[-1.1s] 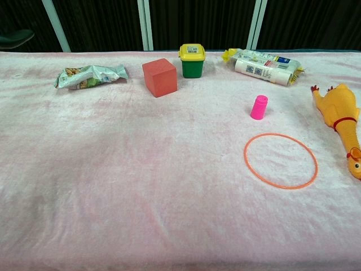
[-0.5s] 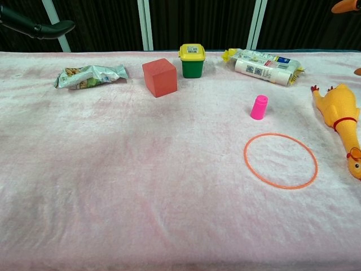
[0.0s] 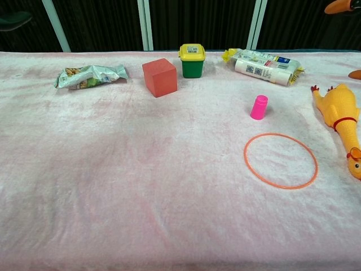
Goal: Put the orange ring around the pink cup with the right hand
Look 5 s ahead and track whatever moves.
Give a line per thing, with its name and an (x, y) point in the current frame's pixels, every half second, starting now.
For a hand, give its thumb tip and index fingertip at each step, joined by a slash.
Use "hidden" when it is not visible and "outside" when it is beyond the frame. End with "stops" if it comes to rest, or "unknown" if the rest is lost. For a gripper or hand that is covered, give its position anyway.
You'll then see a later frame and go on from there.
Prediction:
orange ring: (280, 161) (280, 161) (280, 161) (280, 161) (280, 161) (280, 160) (280, 160) (276, 158) (275, 154) (277, 131) (278, 103)
right robot hand: (349, 75)/(326, 11) (360, 110)/(352, 63) (323, 180)/(301, 150) (296, 191)/(286, 177) (293, 189)/(292, 184) (292, 189)/(290, 186) (290, 189)/(290, 186) (290, 188)/(289, 185) (290, 181)/(288, 178) (292, 158)/(291, 155) (291, 127)/(290, 125)

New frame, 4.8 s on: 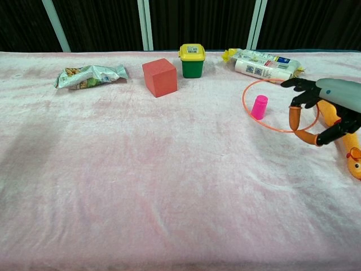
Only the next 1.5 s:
orange ring: (281, 106) (275, 99) (270, 109) (269, 117)
right robot hand: (296, 132)/(294, 130) (285, 119)/(284, 117) (280, 123)/(272, 115) (290, 124)/(276, 112)

